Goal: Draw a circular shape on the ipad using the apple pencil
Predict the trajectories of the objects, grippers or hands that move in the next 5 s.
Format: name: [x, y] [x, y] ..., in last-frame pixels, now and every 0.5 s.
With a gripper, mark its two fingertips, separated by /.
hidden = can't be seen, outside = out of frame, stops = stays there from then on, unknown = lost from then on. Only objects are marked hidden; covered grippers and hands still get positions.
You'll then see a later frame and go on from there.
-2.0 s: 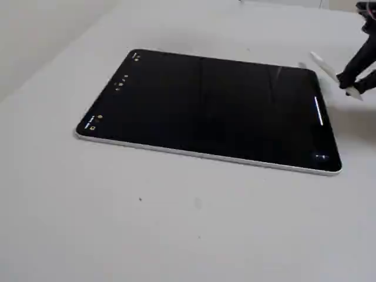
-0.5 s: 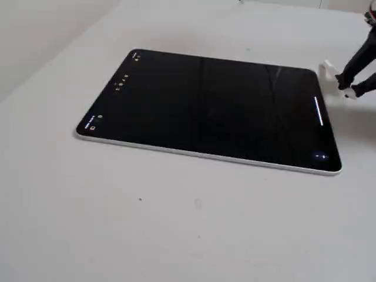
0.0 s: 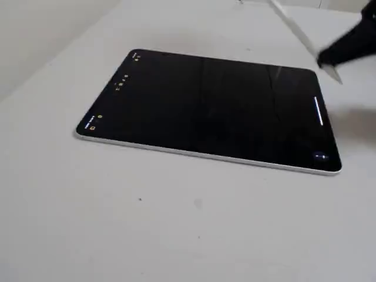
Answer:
white apple pencil: [305, 39] [272, 5] [226, 10] [200, 27] [193, 38] [188, 43] [185, 48] [192, 50] [198, 49] [181, 45] [182, 41]
black robot gripper: [321, 58]/[320, 63] [274, 12]/[270, 18] [227, 20]/[224, 25] [205, 46]/[202, 52] [201, 59]/[197, 66] [196, 65]/[193, 73] [194, 72]/[193, 80] [205, 76]/[202, 82] [207, 73]/[206, 80] [192, 68]/[189, 75] [192, 64]/[189, 71]

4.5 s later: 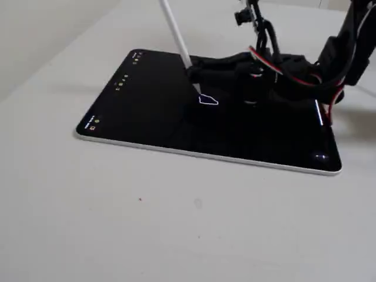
white apple pencil: [181, 45] [182, 41] [183, 37] hidden hidden hidden [349, 31] [334, 72] stops
black robot gripper: [192, 68]/[189, 75] [192, 64]/[189, 71] [192, 59]/[188, 67] outside outside outside [346, 27]/[351, 39] [340, 78]/[347, 88] stops

